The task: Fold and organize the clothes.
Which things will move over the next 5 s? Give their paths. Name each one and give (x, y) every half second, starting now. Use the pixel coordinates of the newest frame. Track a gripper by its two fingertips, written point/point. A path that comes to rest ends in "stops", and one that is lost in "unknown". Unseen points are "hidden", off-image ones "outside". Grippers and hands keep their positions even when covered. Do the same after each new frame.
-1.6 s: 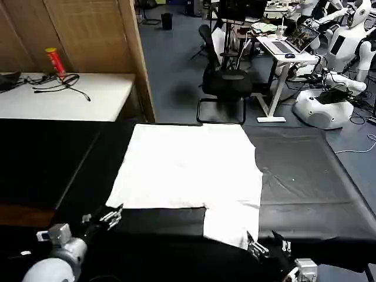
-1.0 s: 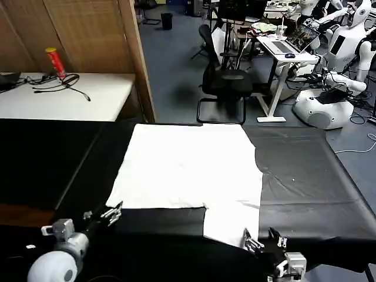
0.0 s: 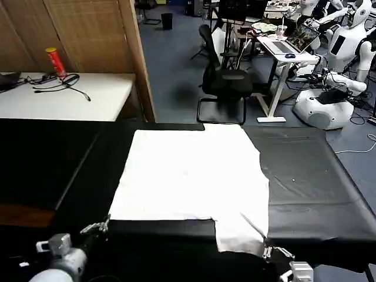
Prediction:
white T-shirt: (196, 182) (195, 176) (194, 171) (193, 167) (192, 164) (192, 162) (192, 162) (192, 164) (191, 172) (191, 180) (190, 186)
robot's left gripper: (113, 216)/(113, 216) (106, 206)/(106, 206) (110, 187)/(110, 187) (118, 177)/(118, 177) (119, 173)/(119, 173) (110, 170)/(129, 169) (112, 181)/(130, 179) (122, 192)/(122, 192) (120, 197)/(120, 197) (114, 208)/(114, 208) (94, 231)/(117, 232)
robot's right gripper: (269, 232)/(269, 232) (263, 200)/(263, 200) (258, 176)/(258, 176) (256, 165)/(256, 165) (252, 162)/(252, 162) (243, 169)/(261, 168) (249, 182)/(269, 180) (259, 186)/(262, 185) (264, 197)/(265, 196) (271, 214)/(272, 213) (260, 220)/(282, 216)

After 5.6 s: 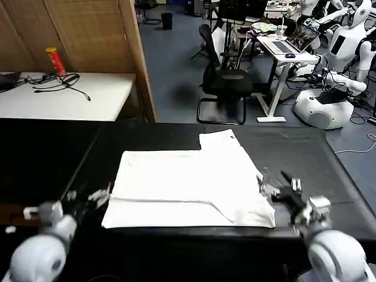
white T-shirt: (190, 186) (190, 186) (190, 186) (190, 186) (190, 186) (190, 184) (188, 187) (187, 193) (187, 199) stops
robot's left gripper: (90, 184)/(112, 183) (112, 155)/(129, 154) (118, 151)/(134, 149) (126, 151)/(133, 151) (130, 153)/(130, 153) (126, 151)/(126, 151) (114, 155)/(114, 155) (114, 168)/(114, 168) (110, 185)/(110, 185) (101, 194)/(120, 199) (99, 194)/(120, 197)
robot's right gripper: (257, 155)/(278, 152) (239, 138)/(256, 136) (230, 136)/(245, 135) (233, 141)/(241, 140) (237, 138)/(237, 138) (241, 134)/(241, 134) (251, 141)/(252, 141) (256, 163)/(257, 162) (252, 181)/(253, 181) (242, 189)/(260, 182) (248, 170)/(266, 166)

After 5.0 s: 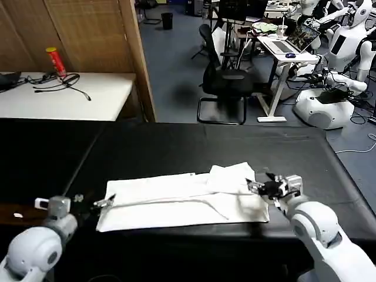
white T-shirt: (186, 200) (186, 200) (186, 199) (187, 197) (188, 194) (187, 194) (187, 194) (187, 194) (186, 194) (168, 193) (163, 193)
robot's left gripper: (99, 194)/(120, 197) (103, 175)/(121, 174) (114, 181)/(115, 181) (118, 178)/(118, 178) (112, 167)/(130, 168) (98, 167)/(117, 166) (106, 190)/(124, 189) (112, 194)/(126, 192) (121, 194)/(121, 194) (89, 185)/(89, 185) (114, 178)/(114, 178)
robot's right gripper: (248, 170)/(266, 166) (245, 158)/(262, 157) (244, 161)/(248, 161) (253, 160)/(254, 160) (247, 161)/(265, 160) (251, 160)/(270, 158) (247, 163)/(267, 160) (244, 163)/(264, 160) (241, 162)/(261, 159) (243, 164)/(263, 161) (248, 167)/(269, 165)

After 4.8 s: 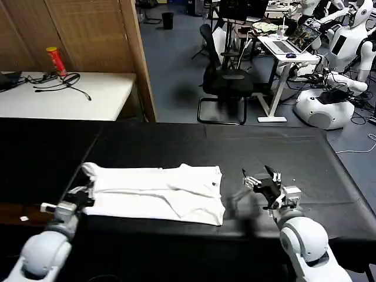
white T-shirt: (157, 193) (173, 194) (184, 194) (184, 194) (186, 194) (186, 194) (186, 194) (184, 194) (159, 188) (98, 175) (119, 181)
robot's left gripper: (90, 182)/(90, 182) (155, 184)/(155, 184) (199, 178)/(199, 178) (203, 180)/(223, 185) (204, 177)/(224, 182) (154, 173)/(174, 177) (142, 185)/(158, 184) (154, 189)/(154, 189) (142, 177)/(142, 177) (87, 160)/(87, 160) (118, 162)/(118, 162)
robot's right gripper: (244, 166)/(265, 163) (251, 171)/(272, 168) (248, 173)/(269, 171) (246, 174)/(266, 171) (225, 177)/(244, 172) (224, 180)/(243, 173) (232, 172)/(252, 168) (232, 169)/(253, 165) (235, 170)/(256, 166) (234, 173)/(255, 169) (231, 179)/(251, 175)

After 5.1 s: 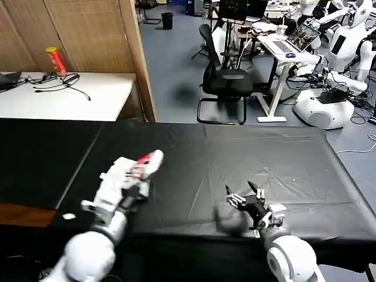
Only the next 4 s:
white T-shirt: (123, 183) (149, 192) (160, 196) (168, 192) (176, 187) (180, 185) stops
robot's left gripper: (134, 168)/(137, 169) (179, 177)/(199, 185) (164, 178)/(185, 185) (154, 180)/(175, 186) (145, 181)/(166, 186) (139, 181)/(160, 185) (130, 195)/(152, 198) (116, 223)/(139, 224) (107, 228)/(131, 229)
robot's right gripper: (230, 181)/(250, 177) (204, 190)/(222, 188) (190, 189)/(204, 188) (199, 183)/(199, 183) (202, 165)/(218, 164) (225, 166)/(244, 160) (249, 185)/(273, 181) (263, 221)/(289, 222) (269, 240)/(296, 242)

